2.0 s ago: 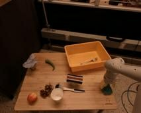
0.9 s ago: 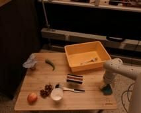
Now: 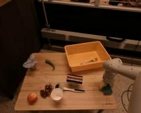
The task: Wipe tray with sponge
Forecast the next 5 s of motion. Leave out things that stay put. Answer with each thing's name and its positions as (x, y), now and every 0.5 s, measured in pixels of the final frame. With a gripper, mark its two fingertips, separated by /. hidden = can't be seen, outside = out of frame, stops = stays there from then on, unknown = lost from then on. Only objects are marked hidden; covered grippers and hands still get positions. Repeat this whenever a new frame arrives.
green sponge: (106, 89) (106, 89) (105, 88) (103, 85) (101, 80) (97, 75) (94, 69) (94, 59) (94, 50) (92, 48) (90, 47)
robot's right gripper: (102, 87)/(109, 86) (105, 86)/(106, 86) (105, 86)/(106, 86) (104, 83)/(105, 83) (101, 77)/(102, 77) (97, 72)/(98, 72) (93, 67)/(94, 66) (93, 58)/(94, 57) (95, 47)/(96, 47) (90, 44)/(91, 43) (89, 44)/(90, 44)

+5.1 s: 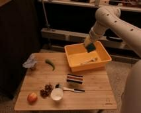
green sponge: (89, 46) (89, 46) (84, 44) (83, 46) (84, 49) (84, 51) (84, 53) (84, 54) (84, 54) (83, 55) (82, 57)
robot's right gripper: (89, 44)/(89, 44) (88, 44)/(89, 44) (83, 42)/(83, 42) (83, 44)/(83, 44) (84, 48)/(85, 48) (84, 50)/(85, 50) (83, 52)/(84, 51) (83, 53)/(84, 53) (84, 53)/(84, 53) (82, 54)/(83, 54) (81, 56)/(82, 56)

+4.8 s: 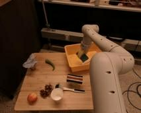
green sponge: (82, 57) (82, 58) (87, 58) (89, 52) (90, 49) (87, 50) (82, 52) (78, 56) (79, 59) (84, 58) (88, 55)
robot's right gripper: (82, 56)/(82, 55) (82, 57)/(82, 57) (86, 56)/(87, 56) (89, 51)/(90, 50) (89, 48)/(90, 48) (88, 49)/(89, 49) (82, 51)/(82, 51) (76, 55)/(77, 55) (77, 58)/(78, 57) (84, 58)/(85, 57) (88, 54)/(88, 54)

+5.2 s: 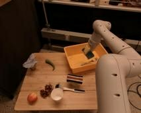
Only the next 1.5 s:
green sponge: (88, 53) (86, 52) (82, 54) (78, 57)
robot's right gripper: (87, 53)/(88, 52) (86, 52)/(86, 51) (82, 53)/(82, 53) (78, 56)/(78, 56)

